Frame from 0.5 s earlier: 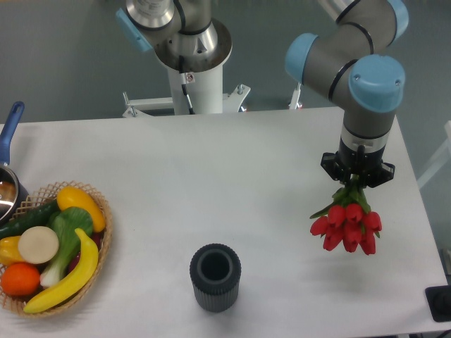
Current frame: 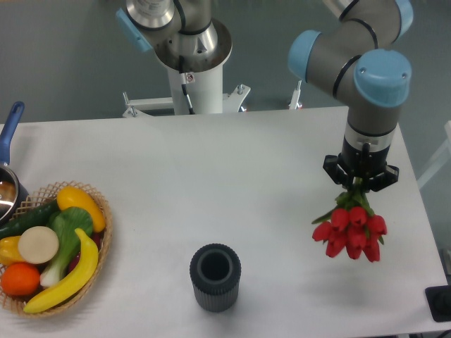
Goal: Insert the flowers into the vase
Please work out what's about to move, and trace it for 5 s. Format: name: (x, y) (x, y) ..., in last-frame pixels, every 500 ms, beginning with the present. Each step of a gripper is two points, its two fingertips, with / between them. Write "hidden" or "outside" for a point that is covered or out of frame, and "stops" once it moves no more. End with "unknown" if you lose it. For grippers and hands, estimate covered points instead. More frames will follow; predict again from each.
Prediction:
red tulip bouquet: (350, 223) (341, 240) (333, 258) (261, 246) (244, 268) (237, 277) (228, 277) (221, 274) (215, 271) (210, 269) (207, 268)
gripper: (353, 194)/(353, 194) (364, 229)/(364, 229) (319, 247)/(319, 247) (249, 249)/(249, 249) (230, 272)/(225, 268) (230, 279)/(225, 274) (219, 279)/(212, 272) (212, 281)/(203, 271) (220, 279)/(205, 262) (256, 266)/(220, 234) (301, 242)/(261, 217)

